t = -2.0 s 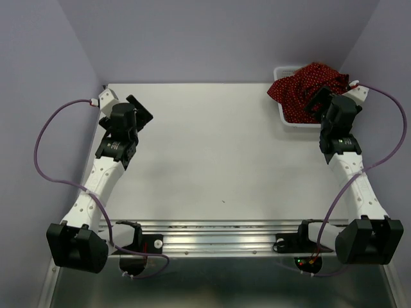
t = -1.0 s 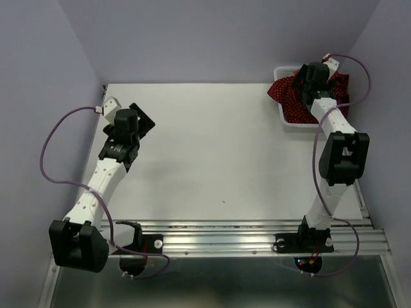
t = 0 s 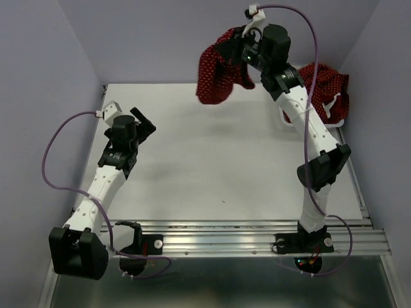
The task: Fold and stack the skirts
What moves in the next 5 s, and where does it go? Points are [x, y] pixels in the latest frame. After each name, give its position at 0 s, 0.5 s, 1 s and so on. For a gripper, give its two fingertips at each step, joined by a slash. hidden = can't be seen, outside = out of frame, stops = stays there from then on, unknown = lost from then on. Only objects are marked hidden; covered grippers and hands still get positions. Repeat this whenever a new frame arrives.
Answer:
red polka-dot skirt: [220, 69] [188, 94] [210, 134] [211, 134] [213, 133] [213, 130] [216, 85] [205, 96] [186, 142] stops
robot's left gripper: [131, 134]/[148, 121] [120, 138]/[136, 122] [138, 147]/[155, 133] [166, 158]/[182, 149] [185, 152]/[185, 152] [181, 141]/[181, 141] [135, 93]/[135, 93] [98, 78]/[98, 78] [113, 111]/[131, 101] [124, 126]/[141, 113] [171, 193]/[188, 184]
robot's right gripper: [220, 43]/[220, 43] [218, 94]/[235, 95] [234, 121]/[254, 122] [246, 105]/[265, 107] [246, 107]/[264, 113] [250, 111]/[250, 111] [278, 58]/[279, 59] [295, 60]/[296, 60] [243, 137]/[258, 142] [241, 122]/[259, 123] [239, 123]/[257, 124]

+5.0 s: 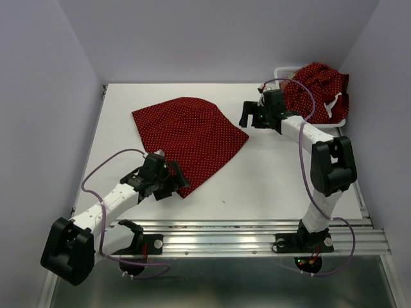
red polka-dot skirt: [188, 140] [188, 140] [188, 140] [188, 140] [188, 135] [198, 120] [192, 112] [186, 65] [192, 89] [200, 141] [200, 141]
robot's left gripper: [171, 193]/[188, 184] [174, 193]/[189, 183] [184, 196]/[192, 191] [189, 192]/[189, 192] [181, 177]/[181, 177] [149, 106]/[149, 106] [132, 64]/[132, 64] [131, 32]/[131, 32] [150, 113]/[150, 113] [149, 163]/[165, 152] [141, 176]/[158, 163]
robot's right gripper: [239, 123]/[257, 124] [240, 128]/[258, 129] [240, 134]/[258, 136] [241, 141]/[256, 142] [242, 137]/[242, 137] [259, 84]/[259, 84] [268, 61]/[268, 61] [248, 48]/[248, 48] [246, 119]/[246, 119] [245, 163]/[262, 166] [229, 179]/[243, 166]

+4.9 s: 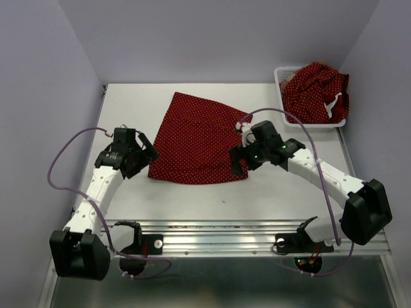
red polka-dot skirt: [200, 141] [200, 141] [200, 142] [199, 142] [200, 138] [199, 129] [201, 124] [203, 123] [203, 123] [203, 123] [203, 130]
robot's left gripper: [140, 169]/[157, 156] [149, 183]/[162, 172] [151, 181]/[151, 181] [150, 182]/[150, 182] [146, 156]/[146, 156] [154, 107]/[154, 107] [167, 88]/[167, 88] [172, 88]/[182, 81] [168, 87]/[183, 79] [166, 113]/[182, 107] [169, 134]/[184, 126]
robot's right gripper: [232, 171]/[248, 161] [232, 186]/[245, 169] [233, 187]/[244, 170] [237, 184]/[238, 182] [238, 173]/[239, 173] [245, 144]/[246, 144] [247, 133]/[247, 133] [246, 126]/[253, 125] [241, 129]/[259, 127] [220, 139]/[236, 136] [221, 149]/[237, 146]

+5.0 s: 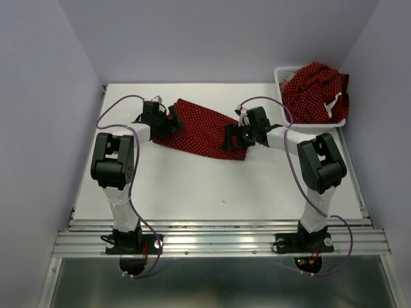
red polka-dot skirt: [203, 130] [208, 147] [210, 156] [207, 155] [211, 155] [219, 155] [217, 154] [208, 156] stops
robot's left gripper: [169, 134]/[184, 127] [174, 168]/[191, 160] [163, 147]/[181, 140] [166, 147]/[184, 140] [171, 150]/[189, 144] [203, 162]/[214, 162] [213, 162]/[218, 162] [215, 160]/[219, 161] [204, 147]/[209, 147] [181, 154]/[186, 153] [177, 159]/[184, 156]
robot's right gripper: [222, 149]/[237, 146] [235, 159]/[252, 156] [245, 157]/[264, 160] [244, 161]/[254, 164] [250, 159]/[252, 159] [264, 150]/[266, 150] [254, 138]/[256, 138] [223, 140]/[225, 139] [219, 140]/[221, 139] stops

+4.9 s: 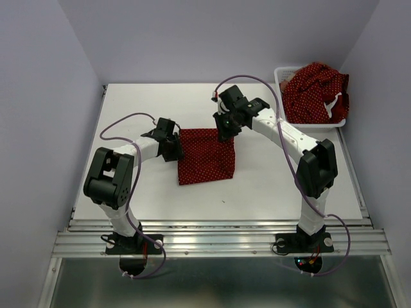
red polka-dot skirt: [206, 156] [205, 156] [205, 155] [204, 155] [204, 155] [204, 155] [204, 155] [201, 157] [197, 161] stops
robot's left gripper: [176, 159]/[183, 156] [184, 156]/[187, 155] [184, 156]/[188, 155] [159, 163]/[176, 155] [160, 166]/[177, 156] [173, 149]/[191, 141] [188, 164]/[206, 159] [185, 163]/[203, 158] [173, 139]/[191, 133] [164, 133]/[184, 127] [165, 180]/[182, 172]
robot's right gripper: [219, 140]/[220, 140] [201, 137]/[203, 137] [197, 148]/[198, 147] [181, 150]/[195, 140] [190, 137]/[206, 125] [205, 123]/[221, 116] [198, 131]/[213, 125] [198, 138]/[212, 133] [210, 165]/[225, 163] [213, 157]/[230, 155] [216, 151]/[235, 147]

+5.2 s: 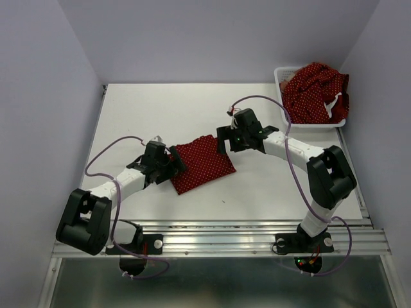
red polka-dot skirt: [198, 164] [196, 157] [167, 129] [137, 108] [129, 102] stops
red polka-dot skirt with white label: [316, 94] [316, 94] [316, 94] [316, 94] [316, 94] [316, 94] [316, 94] [316, 94] [316, 88] [289, 77] [203, 85]
robot's left gripper: [169, 176]/[186, 167] [175, 165]/[175, 165] [148, 120]/[148, 120] [118, 99]/[118, 99] [111, 95]/[112, 94] [96, 86]/[115, 79] [95, 79]/[116, 67] [113, 112]/[131, 100] [115, 112]/[132, 99] [127, 113]/[143, 101] [125, 130]/[138, 113]
robot's right gripper: [217, 151]/[235, 147] [219, 150]/[238, 145] [226, 141]/[246, 136] [236, 136]/[257, 131] [238, 135]/[259, 130] [246, 125]/[268, 123] [288, 90]/[309, 95] [302, 101]/[306, 102] [320, 74]/[320, 74] [289, 34]/[290, 33] [247, 75]/[250, 74]

